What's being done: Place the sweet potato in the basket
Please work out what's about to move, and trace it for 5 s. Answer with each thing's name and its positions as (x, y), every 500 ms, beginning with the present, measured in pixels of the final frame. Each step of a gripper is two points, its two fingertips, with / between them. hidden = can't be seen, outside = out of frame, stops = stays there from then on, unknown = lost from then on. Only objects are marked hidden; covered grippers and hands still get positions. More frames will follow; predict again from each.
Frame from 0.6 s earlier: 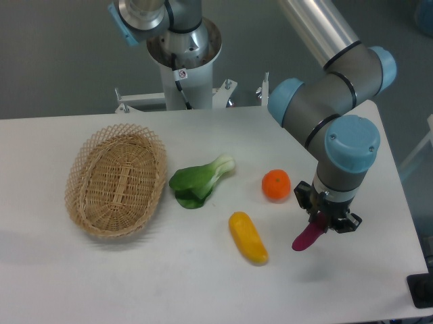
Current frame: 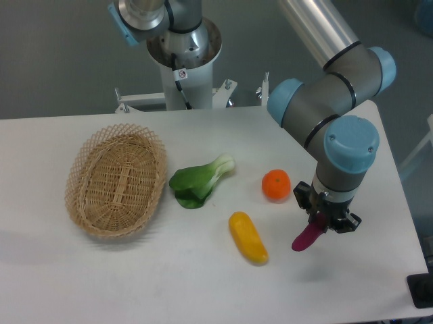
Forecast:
purple sweet potato: (311, 234) (291, 232) (270, 231) (243, 223) (206, 207) (174, 191) (155, 182) (144, 181) (136, 183) stops
gripper: (326, 228)/(313, 220) (323, 229)/(310, 220) (297, 232)/(285, 223) (258, 219)/(248, 209) (216, 203)/(208, 193) (190, 190)/(183, 179) (168, 184)/(161, 173) (150, 179)/(145, 168) (145, 185)/(137, 165) (150, 194)/(137, 162) (197, 201)/(177, 172)

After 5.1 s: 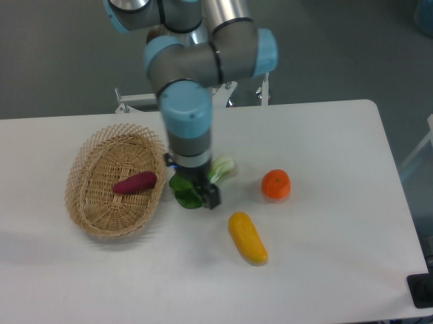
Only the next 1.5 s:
gripper: (204, 202)/(182, 173) (266, 216)/(240, 188) (323, 216)/(292, 189) (330, 216)/(299, 189)

